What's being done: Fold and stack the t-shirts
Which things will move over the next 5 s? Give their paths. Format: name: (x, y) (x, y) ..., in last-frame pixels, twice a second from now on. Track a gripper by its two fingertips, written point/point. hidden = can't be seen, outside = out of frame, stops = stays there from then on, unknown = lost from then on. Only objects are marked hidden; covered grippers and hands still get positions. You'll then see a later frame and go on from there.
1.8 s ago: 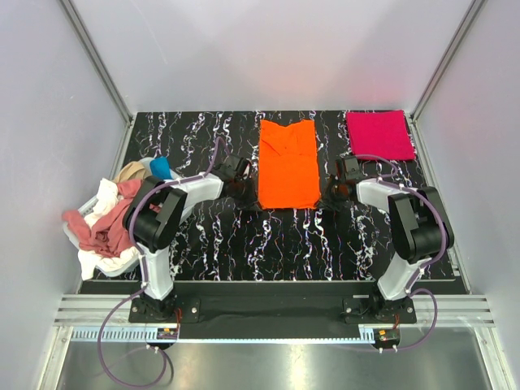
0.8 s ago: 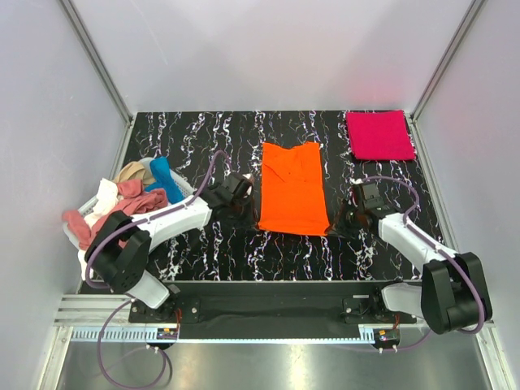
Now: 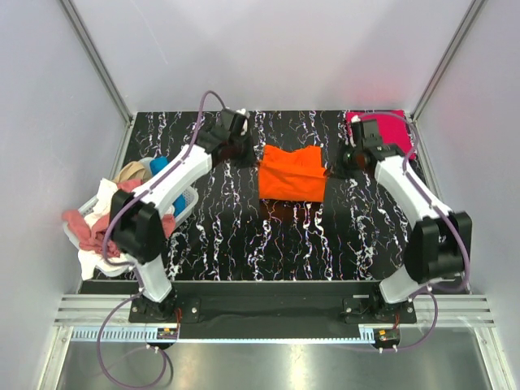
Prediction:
orange t-shirt: (292, 174) (292, 166) stops
robot's left gripper: (258, 164)/(258, 164) (263, 136)/(263, 136) (256, 138)/(264, 135) (282, 157)/(288, 156) (275, 172)/(281, 171) (266, 155)/(273, 154) (261, 170)/(268, 169) (266, 171)/(275, 170) stops
robot's right gripper: (326, 173)/(326, 173) (323, 145)/(323, 145) (324, 137)/(334, 141) (313, 153)/(313, 153) (312, 175)/(312, 175) (291, 177)/(291, 177) (304, 168)/(305, 168) (318, 184)/(319, 185) (319, 139)/(320, 140) (323, 141)/(324, 143) (325, 140)/(334, 149)

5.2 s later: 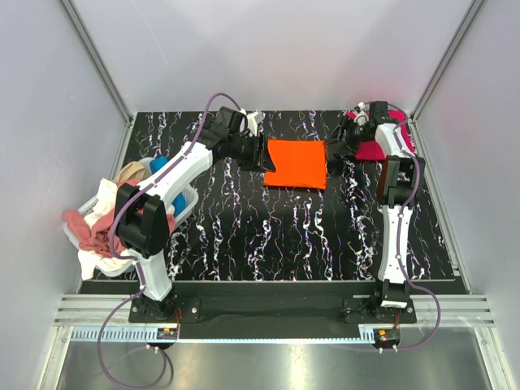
orange t-shirt: (295, 164) (295, 164) (295, 164) (296, 164) (314, 157) (338, 149) (362, 140) (375, 132) (383, 131) stops
robot's right gripper: (324, 144)/(334, 152) (316, 148)/(326, 152) (318, 151)/(324, 153) (320, 153)/(320, 153) (337, 134)/(337, 134) (353, 128)/(353, 128) (377, 111)/(377, 111) (391, 102)/(391, 102) (396, 105)/(396, 105) (394, 106)/(394, 106) (394, 99)/(410, 97)

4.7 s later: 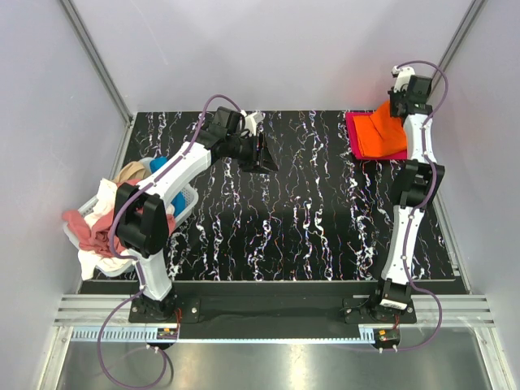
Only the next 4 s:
robot's left gripper: (268, 172)/(277, 170) (268, 172)/(277, 170) (269, 172)/(278, 170) (271, 173)/(280, 171) (270, 173)/(280, 171) (261, 158)/(271, 159) (245, 140)/(266, 147) (242, 144)/(264, 153) (242, 144)/(264, 153)
robot's right gripper: (393, 106)/(394, 106) (393, 104)/(405, 104) (389, 117)/(391, 118) (398, 131)/(400, 132) (393, 117)/(394, 118) (348, 109)/(358, 113) (334, 150)/(357, 158) (339, 151)/(361, 161) (339, 151)/(362, 161)

